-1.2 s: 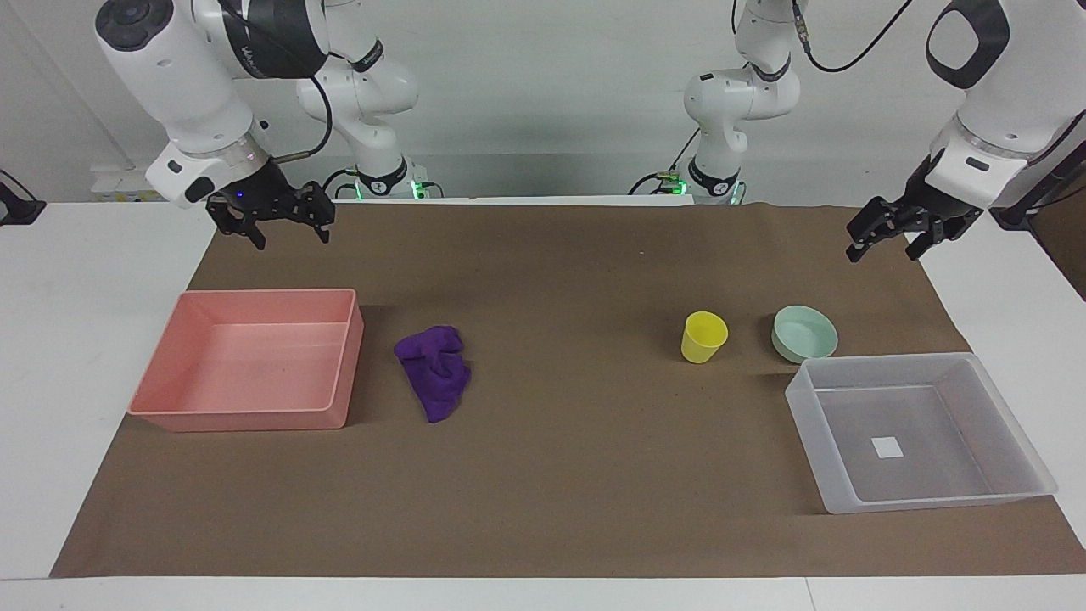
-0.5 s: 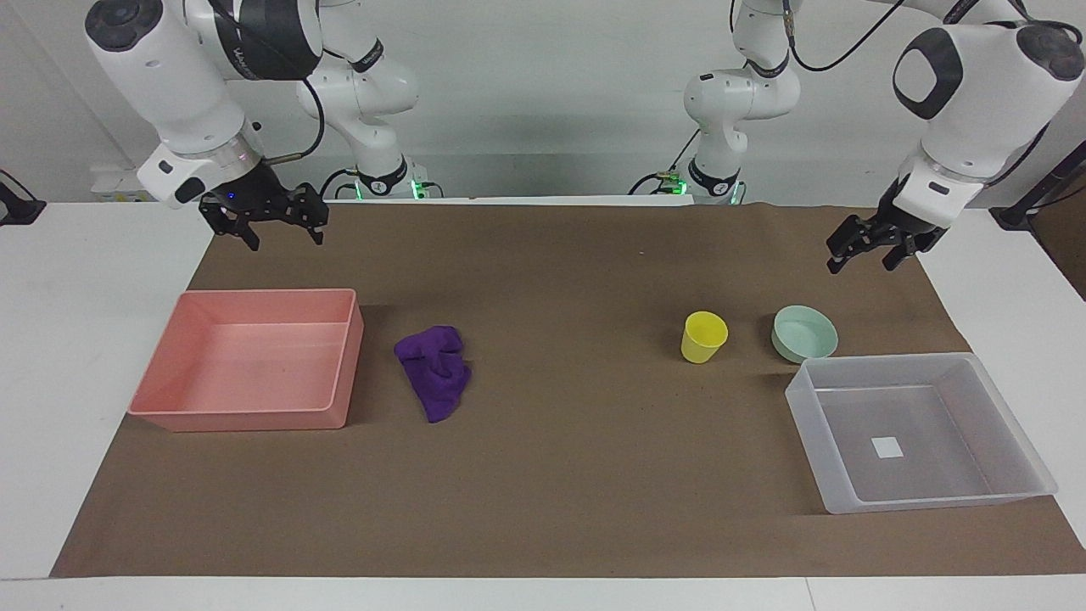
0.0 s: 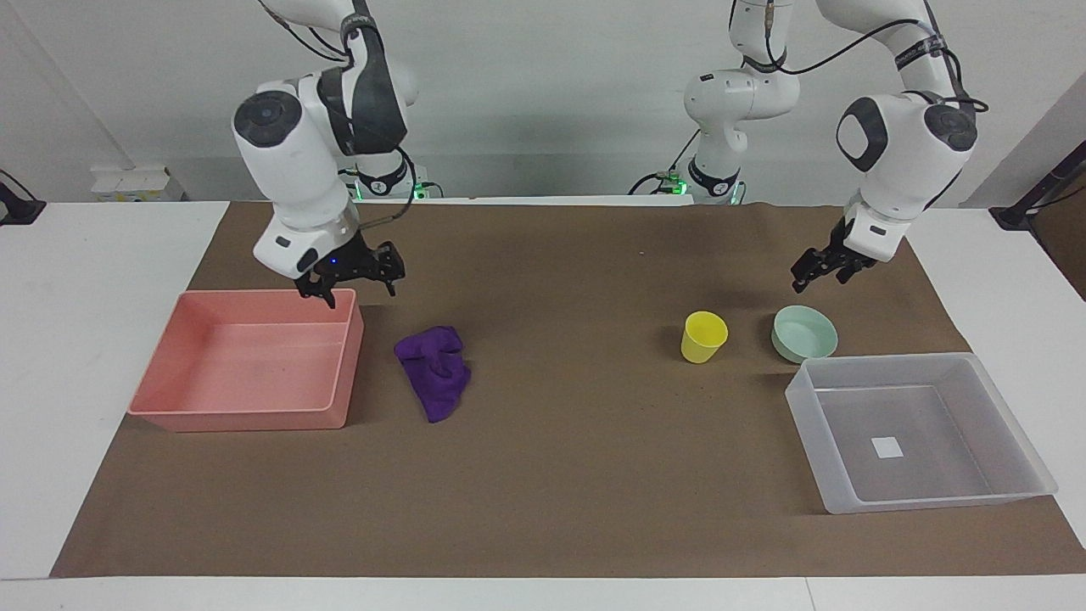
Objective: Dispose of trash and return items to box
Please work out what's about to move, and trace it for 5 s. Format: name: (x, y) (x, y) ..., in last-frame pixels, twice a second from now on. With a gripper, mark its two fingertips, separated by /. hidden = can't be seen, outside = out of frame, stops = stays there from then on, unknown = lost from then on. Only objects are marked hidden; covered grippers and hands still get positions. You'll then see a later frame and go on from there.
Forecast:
purple cloth: (434, 370) (435, 371) (436, 374) (430, 379) (369, 361) (298, 340) (282, 349) (303, 363) stops
pale green bowl: (804, 333) (804, 333) (803, 333) (806, 326) (846, 342) (875, 392) (873, 434) stops
robot's left gripper: (800, 290)/(840, 280) (812, 313)/(846, 300) (810, 332)/(831, 323) (825, 324)/(826, 323) (885, 300)/(886, 300) (916, 390)/(916, 389) (896, 421)/(901, 419) (906, 405)/(939, 387) (747, 336)/(790, 323) (706, 326)/(741, 316) (723, 331)/(724, 330)
robot's right gripper: (335, 304)/(390, 293) (394, 363)/(442, 349) (415, 381)/(445, 371) (421, 379)/(424, 378) (383, 343)/(387, 342) (248, 307)/(252, 306) (271, 342)/(274, 341) (271, 343)/(303, 335) (245, 260)/(303, 249) (236, 225)/(297, 216) (241, 225)/(301, 216)

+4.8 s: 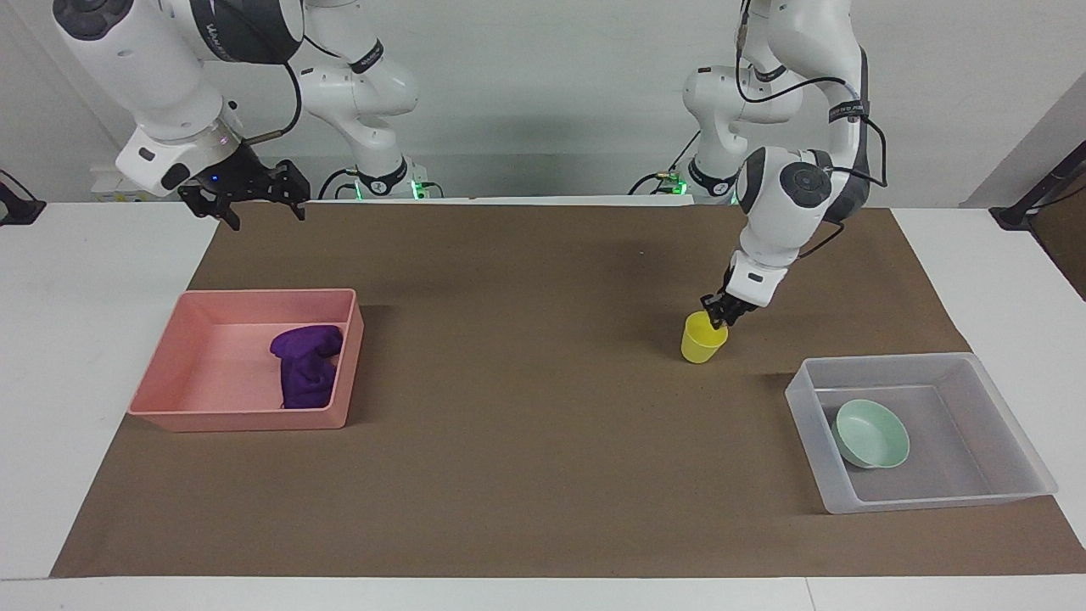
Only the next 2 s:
yellow cup: (704, 336) (732, 339) (857, 374) (883, 421) (883, 426)
robot's left gripper: (714, 328)/(728, 324) (744, 332)/(744, 332) (883, 355)/(883, 355) (902, 405)/(903, 404) (899, 416)/(919, 392)

